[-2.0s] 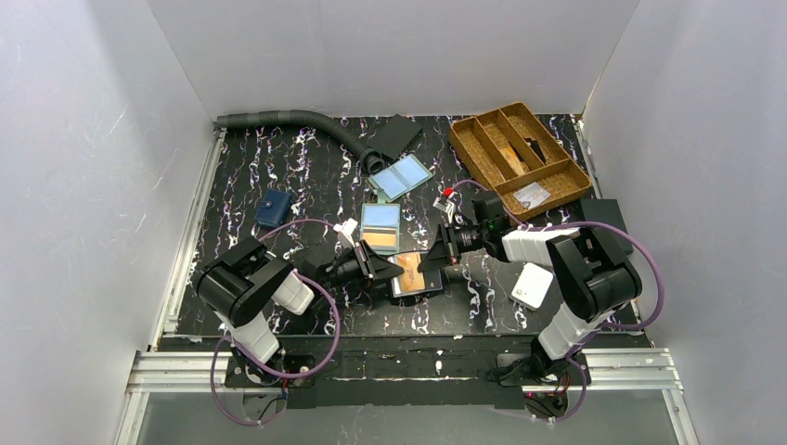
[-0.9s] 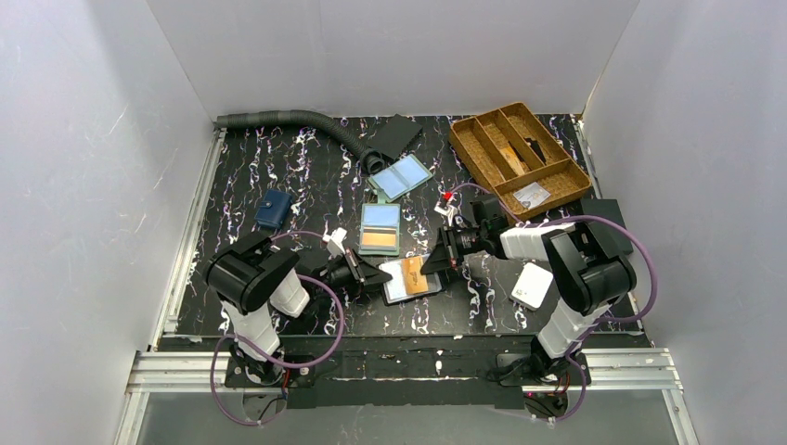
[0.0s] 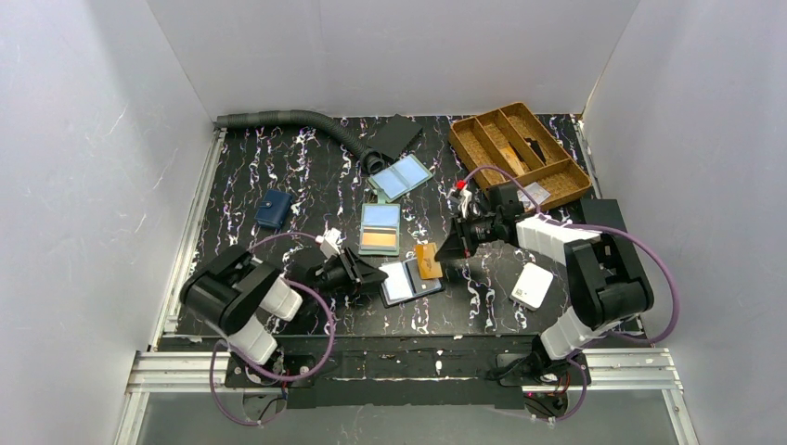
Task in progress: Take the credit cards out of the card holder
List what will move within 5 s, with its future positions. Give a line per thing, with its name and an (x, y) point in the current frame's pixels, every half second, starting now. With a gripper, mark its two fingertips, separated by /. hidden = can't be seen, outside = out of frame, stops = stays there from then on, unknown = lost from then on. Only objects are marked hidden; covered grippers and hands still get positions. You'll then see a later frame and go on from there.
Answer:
orange credit card: (428, 261) (455, 221) (495, 159) (510, 144) (518, 138) (516, 149) (512, 157) stops
left gripper: (387, 275)/(384, 280) (376, 270)/(368, 276) (362, 249)/(347, 265) (367, 247)/(353, 261) (370, 248)/(355, 261) (371, 250)/(356, 261) (372, 252)/(356, 263) (374, 256)/(358, 266) (380, 262)/(364, 272) (394, 274)/(380, 284) (403, 276)/(389, 285)
right gripper: (435, 256)/(438, 259) (463, 218)/(466, 222) (500, 159)/(502, 163) (515, 144)/(517, 148) (523, 138)/(527, 143) (520, 145)/(527, 148) (518, 146)/(528, 150) (509, 163)/(521, 170) (495, 194)/(510, 202) (482, 216)/(498, 224) (464, 230)/(480, 236)

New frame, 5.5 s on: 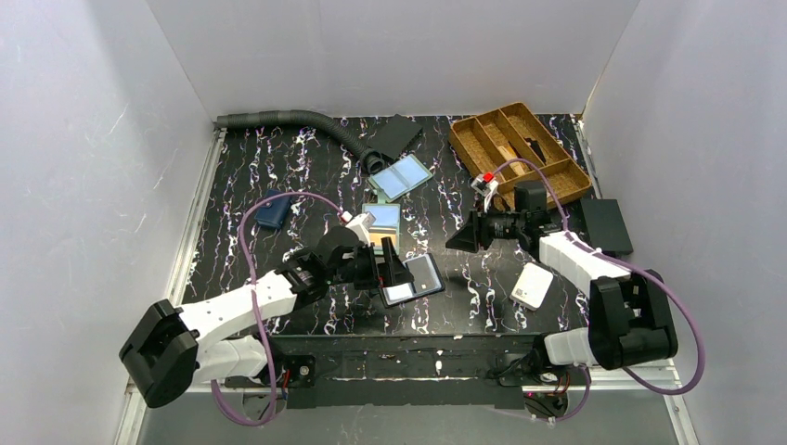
right gripper: (445, 245)/(461, 250) (432, 255)/(444, 259) (427, 261)/(436, 264) (426, 263)/(435, 266) (425, 264)/(433, 267) (422, 264)/(430, 266) (421, 264)/(428, 265) (419, 264)/(427, 264) stops

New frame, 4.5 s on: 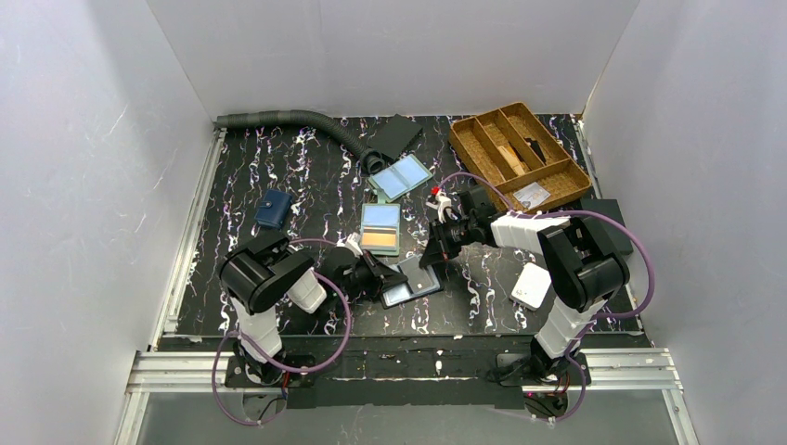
black credit card: (417, 275) (408, 276) (396, 280) (391, 281) (388, 281) (409, 279) (416, 285) (419, 275) (424, 248) (424, 232) (424, 244)
left gripper: (407, 278)/(401, 283) (398, 279)/(393, 283) (388, 282)/(385, 286) (383, 282)/(380, 285) (379, 280)/(377, 284) (400, 274)/(398, 277) (410, 277)/(408, 281) (404, 274)/(389, 280) (407, 263)/(390, 272) (422, 241)/(412, 249) (420, 251)/(414, 256)
right gripper: (419, 264)/(427, 264) (414, 267)/(422, 267) (413, 267)/(421, 268) (417, 273)/(426, 273) (421, 281)/(434, 279) (425, 264)/(435, 284) (421, 273)/(427, 289) (424, 267)/(428, 274) (429, 246)/(433, 250) (430, 233)/(434, 239) (436, 231)/(436, 242)

